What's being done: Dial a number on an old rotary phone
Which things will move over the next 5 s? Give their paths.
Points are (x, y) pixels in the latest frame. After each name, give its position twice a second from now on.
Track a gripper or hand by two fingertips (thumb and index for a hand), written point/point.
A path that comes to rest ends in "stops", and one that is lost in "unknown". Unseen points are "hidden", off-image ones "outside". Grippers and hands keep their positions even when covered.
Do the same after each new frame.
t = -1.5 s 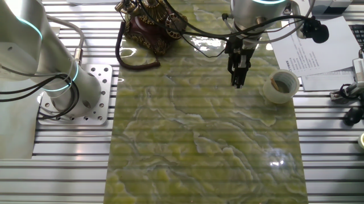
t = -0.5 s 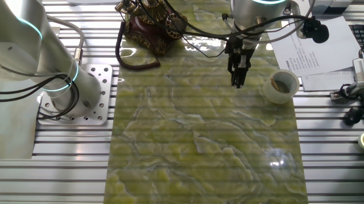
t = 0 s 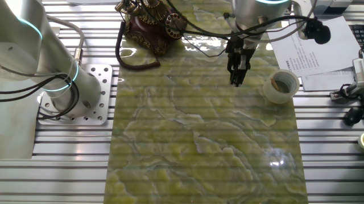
human hand: outside outside outside outside outside outside outside (247, 3)/(242, 6) (246, 3)/(239, 6) (261, 36)/(255, 40) (278, 69)/(280, 72)
gripper: (231, 55)/(233, 82) (232, 64)/(232, 77) (231, 71)/(231, 72) (236, 74)/(236, 74) (246, 73)/(246, 73) (250, 74)/(250, 74) (255, 73)/(255, 73) (257, 74)/(257, 74) (257, 74)/(257, 74) (256, 73)/(258, 81) (262, 73)/(264, 84)

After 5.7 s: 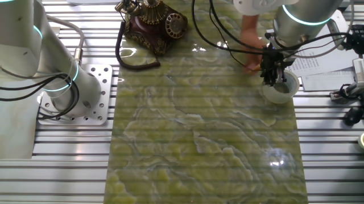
short orange pencil: (257, 70) (260, 76) (263, 80) (265, 80) (265, 79) (264, 79) (264, 78) (264, 78) (264, 77) (265, 73) (265, 68)
human hand: (258, 69)/(251, 73) (257, 78)/(250, 84) (262, 82)/(256, 87) (264, 82)/(259, 87) (264, 82)/(259, 86) (265, 83)/(259, 85) (267, 82)/(260, 84) (267, 80)/(261, 84) (259, 57)/(254, 63) outside outside
gripper: (264, 78)/(265, 83) (264, 80)/(266, 85) (265, 81)/(267, 86) (266, 78)/(268, 83) (266, 76)/(268, 81) (266, 75)/(268, 80) (267, 75)/(269, 78) (267, 75)/(268, 77) (268, 74)/(268, 75) (268, 71)/(269, 73) (268, 63)/(268, 65)

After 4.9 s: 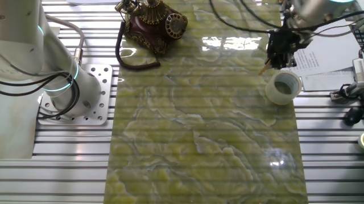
short orange pencil: (265, 68) (261, 59) (255, 47) (248, 40) (239, 37) (230, 33) (230, 35) (229, 34) (211, 23) (209, 21) (205, 20)
gripper: (268, 63)/(268, 65) (264, 52)/(264, 54) (257, 41)/(257, 43) (242, 36)/(242, 38) (234, 32)/(235, 34) (233, 32)/(233, 34) (233, 33)/(233, 35) (228, 29)/(229, 31) (212, 20)/(213, 22) (207, 17)/(208, 19) (207, 17)/(207, 19)

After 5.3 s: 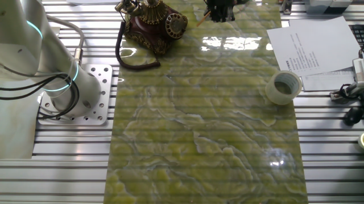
short orange pencil: (204, 19) (198, 16) (193, 14) (188, 12) (183, 10) (180, 12) (180, 12) (180, 12) (179, 11) stops
gripper: (206, 18)/(207, 20) (202, 15)/(203, 17) (192, 14)/(193, 16) (189, 10)/(190, 12) (184, 11)/(184, 13) (182, 12)/(183, 14) (182, 12)/(183, 14) stops

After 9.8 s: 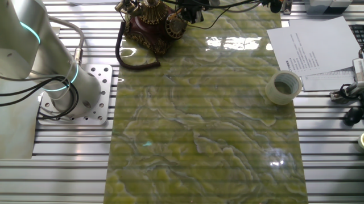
short orange pencil: (176, 14) (176, 14) (176, 13) (177, 13) (178, 11) (180, 10) (182, 9) (183, 9) (184, 11) (184, 12) (184, 14)
gripper: (178, 15)/(178, 17) (178, 14)/(178, 16) (178, 14)/(179, 16) (179, 13)/(180, 15) (180, 12)/(181, 14) (181, 12)/(182, 13) (182, 11)/(183, 13) (183, 12)/(184, 14) (184, 12)/(185, 14) (185, 14)/(186, 15) (187, 16)/(188, 18)

